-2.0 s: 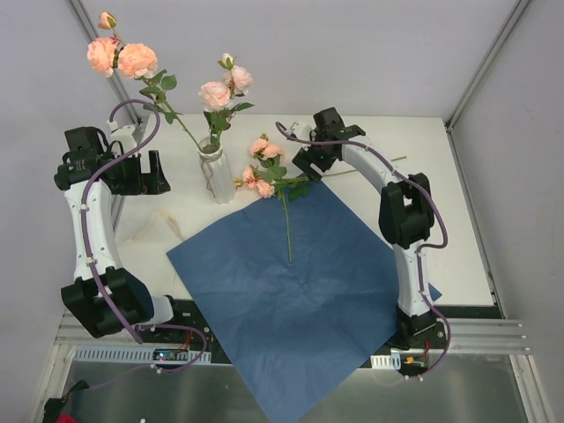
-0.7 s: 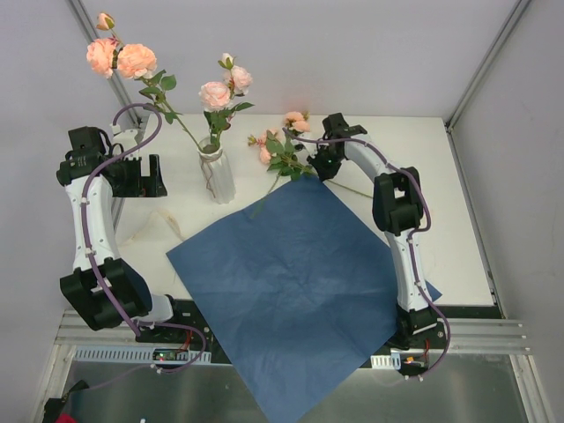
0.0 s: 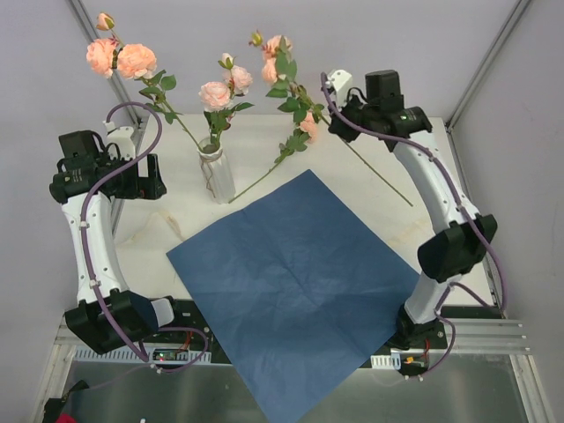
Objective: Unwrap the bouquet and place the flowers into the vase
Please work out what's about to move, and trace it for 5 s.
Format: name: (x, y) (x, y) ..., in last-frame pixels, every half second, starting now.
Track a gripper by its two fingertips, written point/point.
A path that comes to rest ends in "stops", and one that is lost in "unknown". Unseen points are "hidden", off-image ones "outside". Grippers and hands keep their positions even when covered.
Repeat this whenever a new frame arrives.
long-stemmed peach flower sprig: (310, 106) (276, 62) (197, 50) (188, 48) (189, 48) (181, 73) (179, 111) (179, 119) stops
robot's left gripper: (131, 187)/(165, 189) (138, 185)/(170, 187) (140, 189)/(172, 191) (141, 193)/(173, 195) (141, 193)/(173, 195) (142, 193)/(173, 195) (141, 191)/(173, 192) (141, 191)/(173, 192) (143, 194)/(174, 192) (151, 207)/(179, 206) (164, 211)/(191, 215)
robot's right gripper: (331, 129)/(331, 128) (271, 80)/(272, 79) (192, 81)/(193, 80) (190, 69)/(190, 68) (193, 69)/(194, 68) (186, 102)/(189, 99) (208, 159)/(230, 136) (259, 134)/(287, 134) (278, 141)/(304, 151) (270, 156)/(295, 159) (254, 161)/(270, 161)

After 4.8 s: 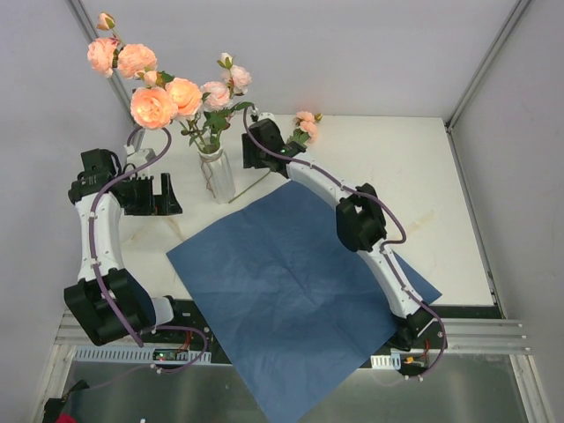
long-stemmed peach flower sprig: (180, 121) (185, 123) (193, 125) (201, 127) (205, 129) stops
short-stemmed pink flower sprig: (285, 150) (285, 150) (290, 149) (296, 148) (300, 148) (300, 148) (300, 148) (300, 147) (300, 146) (299, 146) (293, 146)
robot's left gripper: (153, 209)/(181, 209) (190, 212)/(213, 223) (193, 214)/(216, 226) (190, 215)/(214, 228) (188, 215)/(212, 228) stops
robot's right gripper: (247, 161)/(263, 159) (254, 166)/(270, 166) (253, 165)/(266, 167) (279, 174)/(294, 177) (284, 158)/(300, 160) (295, 143)/(311, 142) (299, 167)/(314, 165) (300, 178)/(313, 175) (300, 169)/(311, 167) (303, 172)/(310, 171) (305, 172)/(305, 172)

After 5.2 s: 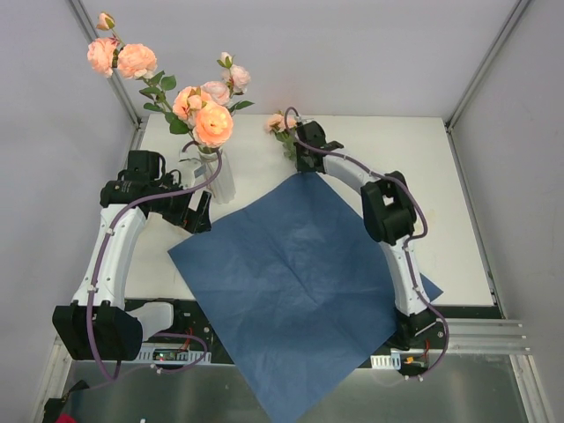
short-stemmed pink flower sprig: (290, 146) (260, 144) (258, 144) (258, 144) (258, 144) (258, 144) (258, 144) (266, 141) (275, 112) (297, 62) (304, 45)
blue wrapping paper sheet: (300, 287) (305, 250) (305, 278) stops
robot's left gripper: (185, 213)/(210, 227) (183, 212)/(209, 227) (184, 212)/(210, 227) (184, 212)/(210, 226) (185, 212)/(210, 226) (185, 212)/(210, 226) (184, 212)/(209, 226) (184, 212)/(209, 226) (183, 212)/(208, 227) (181, 211)/(207, 227) (169, 200)/(199, 212)
robot's right gripper: (302, 167)/(303, 167) (298, 114)/(299, 114) (294, 176)/(316, 176) (264, 124)/(287, 118) (265, 175)/(283, 168) (260, 172)/(276, 165) (270, 172)/(279, 168) (276, 171)/(277, 171) (278, 162)/(279, 162) (291, 105)/(292, 105) (306, 58)/(306, 58)

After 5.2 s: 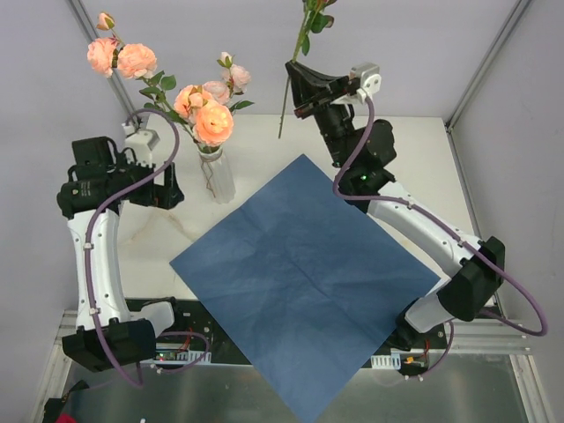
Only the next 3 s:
long-stemmed peach flower sprig: (205, 127) (197, 121) (188, 116) (199, 120) (198, 122) (189, 123) (195, 129)
short-stemmed pink flower sprig: (307, 40) (249, 44) (192, 48) (197, 61) (204, 83) (209, 106) (209, 106)
robot's left gripper: (151, 188)/(183, 195) (128, 183)/(159, 179) (131, 181)/(159, 178) (131, 184)/(160, 183) (131, 184)/(160, 184) (131, 184)/(160, 183) (134, 191)/(164, 191)
robot's right gripper: (290, 62)/(290, 62) (213, 125)/(213, 124) (192, 97)/(193, 97) (197, 101)/(197, 100) (197, 142)/(216, 125) (213, 142)/(239, 120) (274, 185)/(303, 166)

